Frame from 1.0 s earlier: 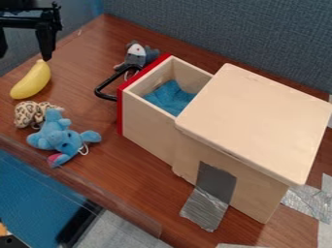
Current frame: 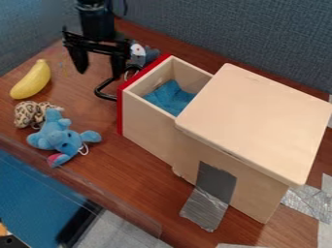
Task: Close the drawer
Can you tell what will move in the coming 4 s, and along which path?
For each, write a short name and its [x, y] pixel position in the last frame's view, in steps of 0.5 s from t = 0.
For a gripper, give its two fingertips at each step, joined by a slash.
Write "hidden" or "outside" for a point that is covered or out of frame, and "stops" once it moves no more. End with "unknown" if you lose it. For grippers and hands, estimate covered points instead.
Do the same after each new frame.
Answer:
wooden drawer with red front: [167, 112] [167, 112] [167, 113] [170, 116] [190, 126] [211, 136] [221, 141] stops
black robot gripper: [82, 73]/[118, 78] [93, 83]/[122, 87] [100, 89]/[117, 91] [107, 95]/[118, 96] [124, 104]/[135, 104] [144, 111]/[154, 112] [153, 116]/[163, 117] [156, 110]/[178, 113] [148, 95]/[183, 95]

